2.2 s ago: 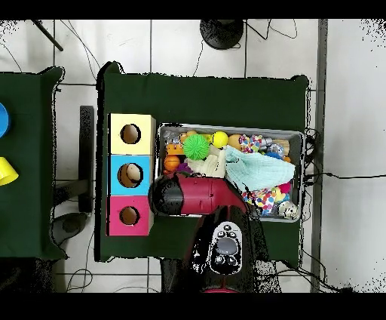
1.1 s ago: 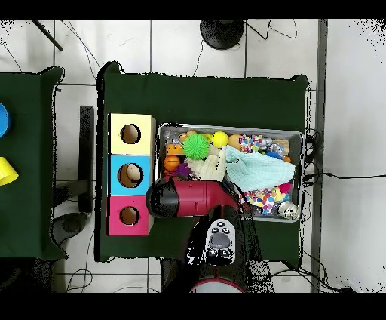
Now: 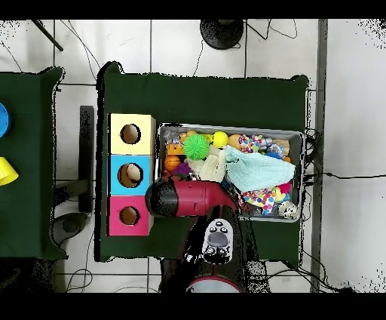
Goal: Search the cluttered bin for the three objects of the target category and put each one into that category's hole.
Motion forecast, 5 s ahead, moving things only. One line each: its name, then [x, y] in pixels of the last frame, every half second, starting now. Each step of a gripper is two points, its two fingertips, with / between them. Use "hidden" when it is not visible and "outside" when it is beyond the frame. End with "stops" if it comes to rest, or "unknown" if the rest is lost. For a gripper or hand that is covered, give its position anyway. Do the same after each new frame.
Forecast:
gripper: [183, 179]/[195, 177] [171, 177]/[182, 175] [167, 169]/[179, 167] [167, 167]/[178, 166] [166, 166]/[177, 164] [163, 156]/[175, 154] [161, 149]/[173, 148] [164, 149]/[175, 148] [165, 142]/[176, 141] [165, 136]/[177, 135] [166, 127]/[177, 127]

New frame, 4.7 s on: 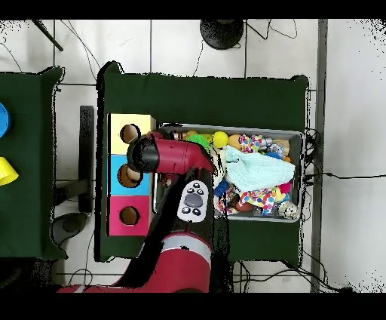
gripper: [165, 132]/[177, 131] [166, 126]/[177, 126] [166, 127]/[177, 127] [166, 127]/[177, 127] [165, 129]/[177, 129] [167, 130]/[178, 130] [168, 140]/[179, 141] [169, 143]/[180, 143] [170, 142]/[181, 142] stops

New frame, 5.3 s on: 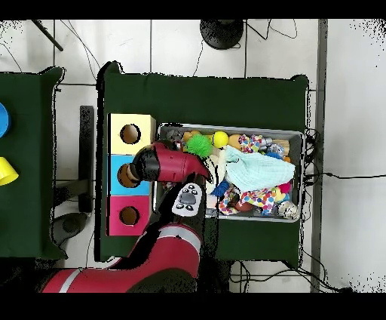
gripper: [173, 141]/[178, 141] [174, 141]/[177, 141] [174, 141]/[177, 141] [174, 141]/[177, 141] [174, 142]/[177, 142] [175, 142]/[177, 142] [174, 144]/[176, 144] [175, 148]/[175, 148] [173, 149]/[173, 149] [174, 145]/[174, 145] [176, 145]/[176, 145]

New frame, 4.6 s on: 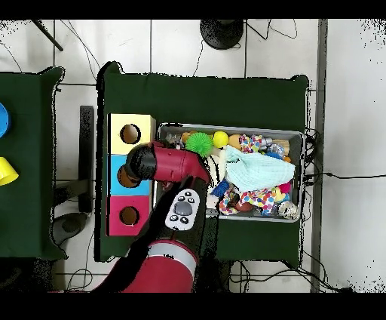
gripper: [175, 145]/[175, 145] [176, 146]/[176, 146] [176, 146]/[177, 146] [171, 146]/[182, 146] [170, 147]/[181, 147] [169, 149]/[179, 146] [169, 149]/[179, 145] [168, 152]/[178, 148] [168, 152]/[178, 147] [171, 147]/[180, 142] [173, 144]/[182, 139]

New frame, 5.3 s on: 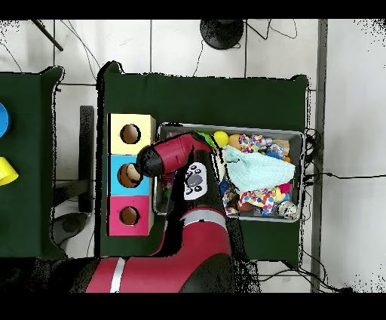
clear plastic toy: hidden hidden hidden [173, 143] [171, 147] hidden hidden [162, 145] [160, 143] [160, 142] [153, 145]
gripper: [173, 144]/[182, 139] [175, 144]/[181, 140] [175, 144]/[181, 141] [174, 148]/[179, 145] [171, 152]/[176, 150] [167, 154]/[172, 152] [164, 156]/[169, 154] [160, 151]/[166, 149] [157, 150]/[163, 148] [157, 149]/[163, 147] [151, 149]/[157, 147]

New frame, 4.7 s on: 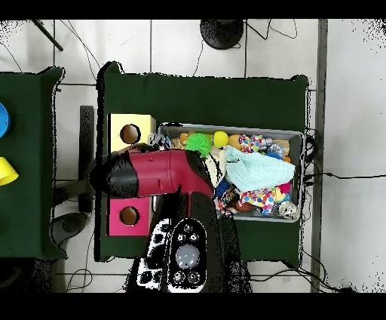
clear plastic toy: [160, 142] [149, 147] [141, 150] [145, 152] [147, 155] [144, 159] [136, 161] [131, 162] [131, 163] [131, 166] [127, 173]
gripper: [156, 148]/[162, 146] [145, 152]/[151, 150] [138, 155]/[143, 153] [141, 157]/[147, 155] [145, 160]/[151, 158] [141, 164]/[146, 162] [132, 164]/[137, 162] [127, 169]/[132, 167] [128, 168]/[134, 166] [127, 172]/[133, 170] [122, 181]/[127, 179]

